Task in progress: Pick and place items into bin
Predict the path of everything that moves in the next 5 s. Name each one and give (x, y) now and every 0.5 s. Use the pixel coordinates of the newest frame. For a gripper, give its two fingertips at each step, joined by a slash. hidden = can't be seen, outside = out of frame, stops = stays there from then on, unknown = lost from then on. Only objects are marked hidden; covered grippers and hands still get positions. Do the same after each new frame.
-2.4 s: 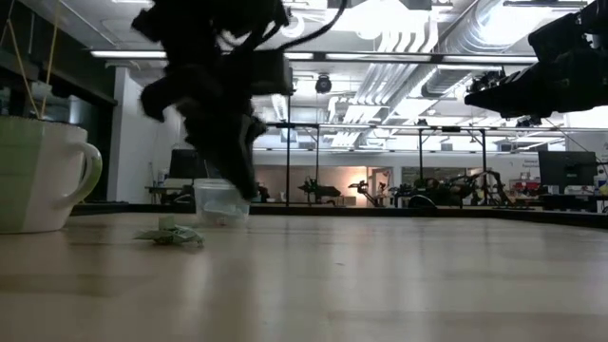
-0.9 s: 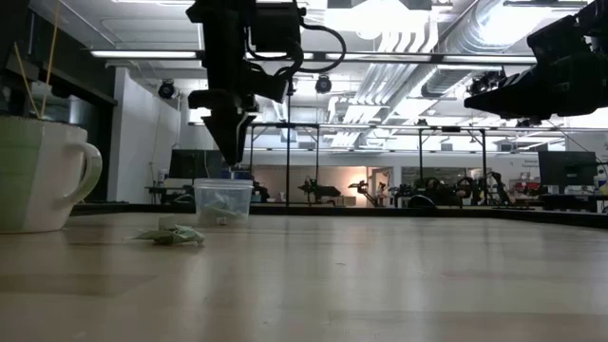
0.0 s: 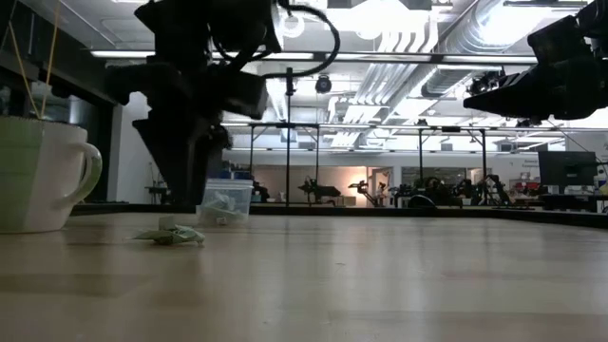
pale green tea packet: (175, 226) (175, 226) (154, 221) (171, 180) (212, 162) (222, 194) (224, 200) stops
pale green tea packet: (169, 237) (169, 237) (169, 237) (169, 237) (169, 237) (169, 237) (169, 237) (169, 237) (168, 226) (175, 210) (194, 190)
robot's left gripper: (199, 204)/(184, 201) (192, 232)/(168, 231) (182, 242)/(166, 245) (171, 181)/(169, 181) (232, 168)/(232, 170) (238, 177)/(236, 177) (223, 163)/(201, 152) (209, 223)/(177, 221) (191, 254)/(158, 263) (199, 238)/(197, 238) (234, 181)/(233, 182)

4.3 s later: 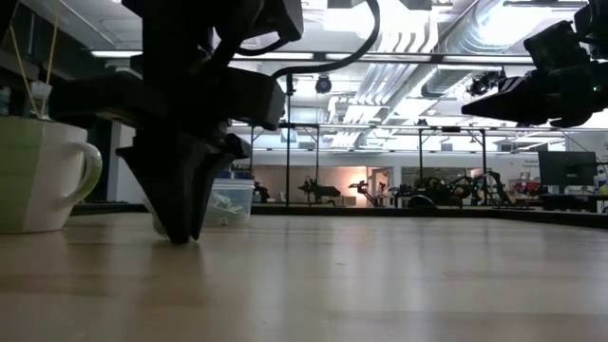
pale green tea packet: (167, 218) (187, 198) (206, 178) (219, 178) (221, 201) stops
robot's left gripper: (186, 254)/(172, 258) (224, 192)/(220, 194) (242, 167)/(239, 168) (232, 178)/(228, 180) (271, 141)/(270, 138) (189, 80)/(188, 78) (160, 79)/(158, 77) (154, 79)/(150, 75) (151, 77)/(149, 74) (155, 80)/(144, 70) (155, 80)/(144, 70)
robot's right gripper: (463, 111)/(463, 111) (463, 111)/(463, 111) (463, 112)/(463, 112) (463, 112)/(463, 112) (464, 115)/(464, 115) (463, 115)/(463, 115) (463, 114)/(463, 114) (478, 77)/(478, 77) (493, 68)/(493, 68) (486, 75)/(486, 75) (486, 75)/(486, 76)

